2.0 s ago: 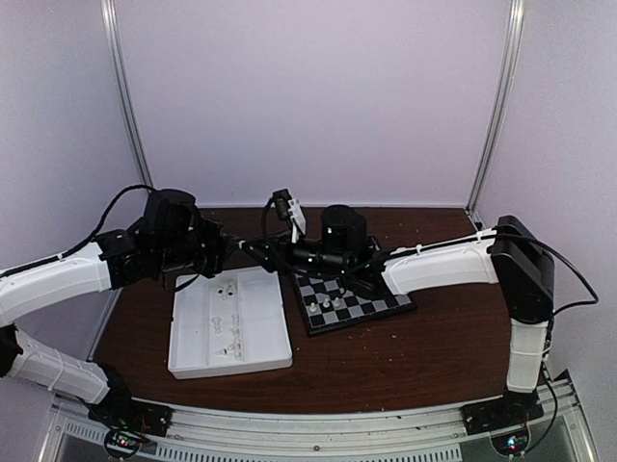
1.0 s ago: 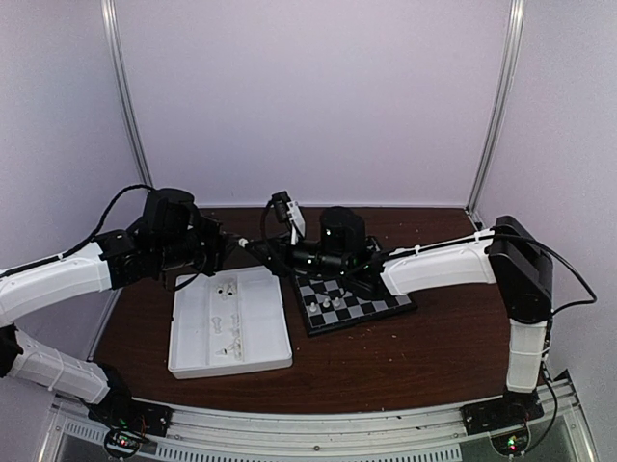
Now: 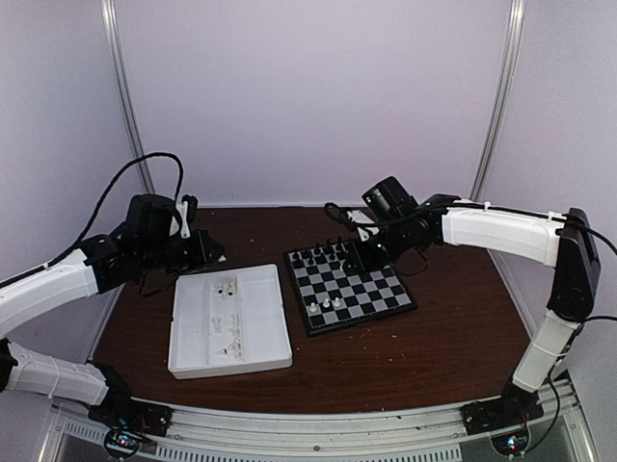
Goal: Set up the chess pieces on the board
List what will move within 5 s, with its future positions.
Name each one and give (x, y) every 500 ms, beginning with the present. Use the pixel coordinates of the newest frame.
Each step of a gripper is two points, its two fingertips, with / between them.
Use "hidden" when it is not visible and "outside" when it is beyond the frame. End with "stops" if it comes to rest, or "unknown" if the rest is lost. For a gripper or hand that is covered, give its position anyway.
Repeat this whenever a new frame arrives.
white pawn: (222, 258) (229, 266) (232, 266) (233, 266) (234, 266) (236, 266) (239, 265) (248, 261) hidden hidden hidden
robot's left gripper: (222, 250)/(223, 250) (232, 257)/(233, 257) (235, 257)/(236, 257) (237, 258)/(238, 258) (238, 257)/(240, 257) (239, 257)/(240, 257) (242, 257)/(243, 257) (256, 249)/(257, 249) (263, 245)/(264, 245) stops
robot's right gripper: (344, 270)/(346, 270) (360, 293)/(362, 292) (361, 301)/(362, 300) (356, 299)/(358, 298) (355, 300)/(357, 299) (350, 302)/(359, 296) (344, 276)/(354, 271) (287, 256)/(298, 251) (257, 258)/(264, 254) (257, 258)/(261, 255) (258, 259)/(261, 257)

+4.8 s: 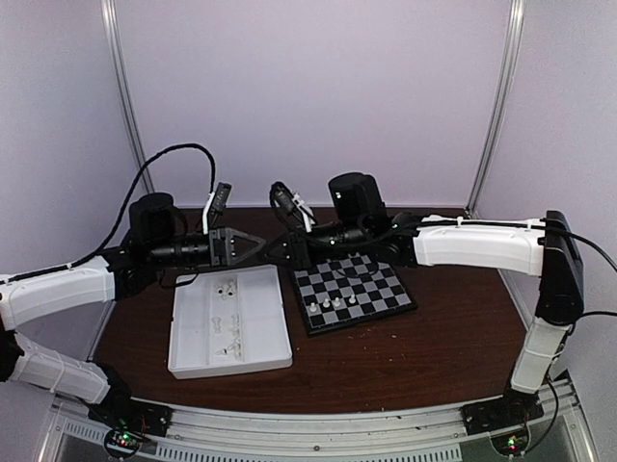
robot's left gripper: (264, 244)/(265, 244) (262, 246)/(268, 245) (260, 246)/(268, 245) (259, 250)/(268, 250) (259, 247)/(268, 246) (259, 247)/(268, 247) (255, 248)/(264, 248) (253, 251)/(262, 252) (253, 252)/(262, 255) stops
robot's right gripper: (258, 258)/(260, 257) (263, 263)/(266, 261) (327, 282)/(330, 279) (371, 283)/(375, 281) (367, 287)/(371, 286) (366, 287)/(370, 286) (370, 280)/(374, 279) (367, 286)/(370, 285) (366, 297)/(370, 295) (362, 295)/(366, 293) (358, 297)/(367, 292)

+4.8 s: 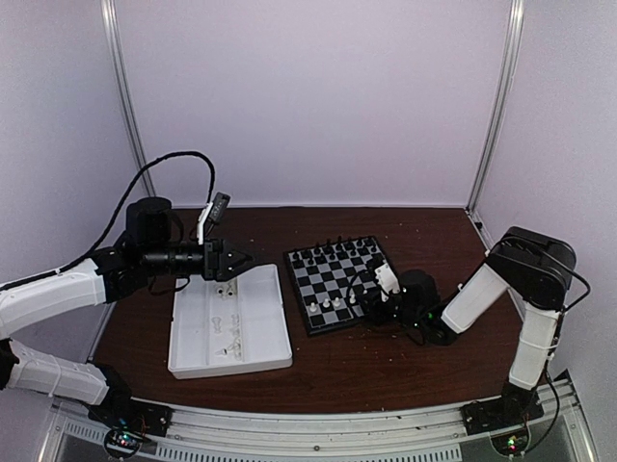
tall white chess piece: (216, 324) (216, 324) (216, 324) (216, 324) (216, 324) (216, 324) (217, 324) (219, 323) (224, 307) (228, 281) (230, 283)
robot's left gripper: (253, 256)/(262, 259) (253, 257)/(262, 260) (246, 267)/(259, 270) (216, 295)/(232, 296) (209, 316)/(222, 314) (214, 329)/(224, 327) (214, 325)/(225, 323) (218, 322)/(224, 321) (222, 311)/(228, 310) (229, 283)/(234, 279) (228, 283)/(231, 276)
robot's right gripper: (358, 297)/(367, 292) (363, 298)/(374, 292) (375, 289)/(389, 282) (374, 261)/(389, 253) (371, 269)/(385, 261) (369, 271)/(384, 263) (370, 270)/(384, 262) (370, 270)/(384, 262) (363, 269)/(377, 261) (279, 281)/(292, 272) (242, 286)/(254, 281)

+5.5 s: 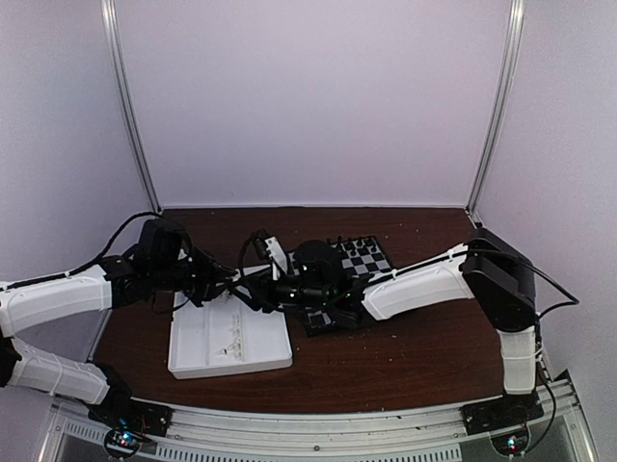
tall white chess piece: (234, 278) (234, 278) (234, 279) (238, 284) (296, 251) (344, 267) (354, 291) (355, 306) (355, 308) (357, 311) (361, 316)
robot's left gripper: (234, 280)/(236, 273) (234, 281)/(237, 274) (234, 282)/(236, 274) (232, 288)/(238, 267) (214, 269)/(226, 252) (209, 263)/(224, 252) (207, 261)/(224, 252) (208, 263)/(225, 254) stops
robot's right gripper: (229, 288)/(239, 283) (233, 286)/(238, 284) (233, 287)/(237, 286) (240, 289)/(242, 288) (301, 249)/(303, 249) (355, 272)/(357, 271) (361, 298)/(364, 296) (358, 308)/(360, 307) stops

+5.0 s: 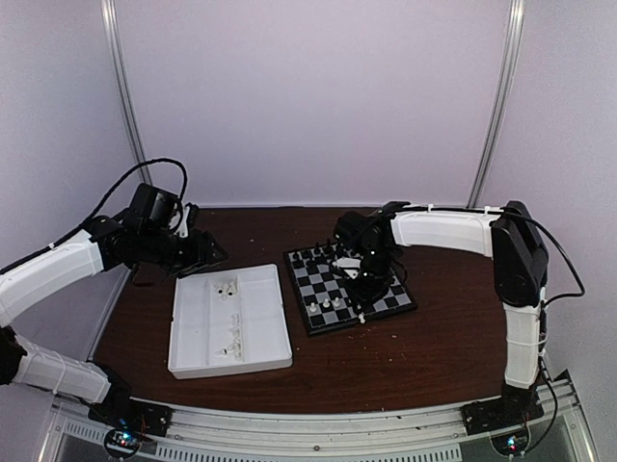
tall white chess piece: (361, 316) (361, 314) (358, 304) (350, 293) (323, 284) (308, 293) (307, 298) (305, 300) (303, 303) (303, 301) (303, 289)
robot's left gripper: (210, 264)/(227, 257) (211, 264)/(228, 256) (211, 264)/(229, 256) (238, 260)/(254, 260) (283, 272)/(289, 299) (303, 281)/(301, 310) (308, 288)/(303, 316) (311, 295)/(306, 315) (307, 300)/(305, 310) (306, 299)/(305, 306) (303, 283)/(304, 290)
robot's right gripper: (357, 312)/(364, 308) (360, 320)/(368, 315) (361, 318)/(364, 316) (355, 297)/(359, 295) (322, 297)/(324, 296) (312, 305)/(313, 304) (310, 312)/(311, 311) (308, 311)/(309, 311) (309, 313)/(310, 312) (305, 308)/(306, 308) (305, 290)/(308, 290)

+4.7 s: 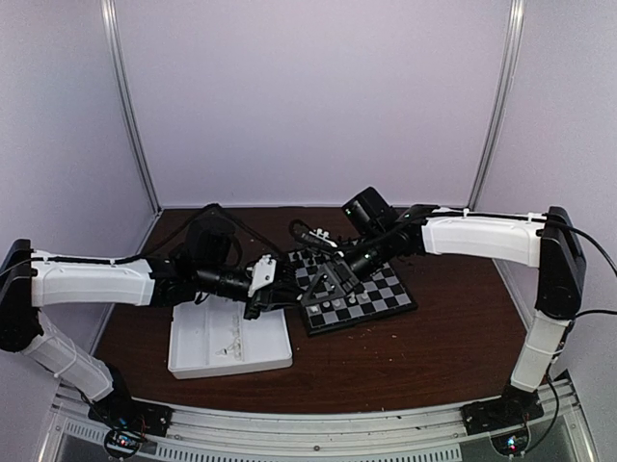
tall white chess piece: (303, 299) (304, 280) (301, 268) (302, 266) (303, 267) (339, 284) (359, 306) stops
robot's left gripper: (305, 297)/(305, 304) (299, 276)/(301, 282) (297, 263)/(299, 269) (294, 257)/(297, 263) (292, 252)/(298, 267) (262, 239)/(282, 259) (210, 235)/(238, 238) (201, 252)/(235, 255) (202, 255)/(237, 259) stops
robot's right gripper: (303, 303)/(305, 303) (305, 276)/(310, 279) (302, 257)/(306, 262) (302, 264)/(305, 267) (303, 266)/(304, 267) (345, 280)/(347, 279) (365, 306)/(367, 305) (365, 309)/(367, 307) stops

